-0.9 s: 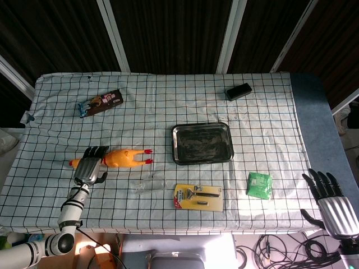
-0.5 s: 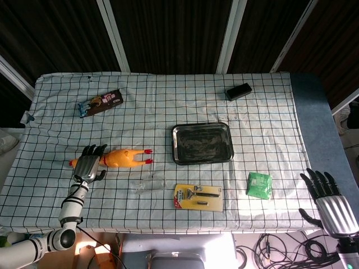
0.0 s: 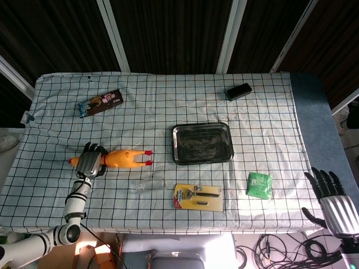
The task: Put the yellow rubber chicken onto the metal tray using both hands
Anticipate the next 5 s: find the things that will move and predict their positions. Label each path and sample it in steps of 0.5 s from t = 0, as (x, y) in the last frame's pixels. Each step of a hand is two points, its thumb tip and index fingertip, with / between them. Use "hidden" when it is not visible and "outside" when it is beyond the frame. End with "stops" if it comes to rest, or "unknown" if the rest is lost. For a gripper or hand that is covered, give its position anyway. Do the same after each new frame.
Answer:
yellow rubber chicken: (114, 160) (123, 158) (133, 164) (141, 167) (146, 167) (148, 168) (148, 170) stops
left hand: (105, 166)/(107, 152) (113, 163)/(116, 152) (122, 169)/(125, 157) (130, 172)/(134, 160) (135, 172)/(139, 160) (136, 173)/(140, 161) (136, 176)/(139, 164) (135, 177)/(138, 166) stops
right hand: (302, 208)/(305, 172) (300, 208)/(302, 173) (253, 191)/(251, 154) (205, 183)/(198, 146) (168, 183)/(159, 152) (158, 180)/(152, 155) (159, 180)/(152, 157) (161, 184)/(151, 152) (160, 186)/(149, 151) (158, 182)/(152, 159) (162, 183)/(154, 158)

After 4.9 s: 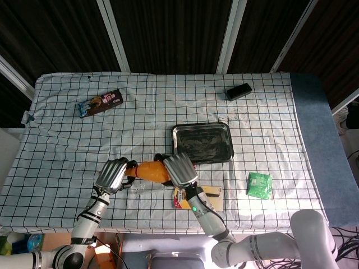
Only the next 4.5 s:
yellow rubber chicken: (150, 171) (150, 172) (149, 171) (154, 167) (180, 150) (209, 140) (212, 143) stops
left hand: (134, 177)/(137, 166) (134, 177)/(136, 166) (132, 174)/(138, 160) (129, 171)/(135, 151) (108, 163)/(105, 132) (92, 162)/(87, 130) (92, 163)/(87, 132) (82, 168)/(79, 137) (65, 185)/(63, 155) (49, 207)/(48, 177)
right hand: (162, 183)/(154, 159) (164, 184)/(153, 151) (161, 183)/(153, 155) (163, 179)/(157, 155) (188, 164)/(183, 139) (218, 156)/(215, 132) (219, 157)/(220, 127) (225, 156)/(226, 124) (267, 170)/(270, 137) (321, 192)/(331, 157)

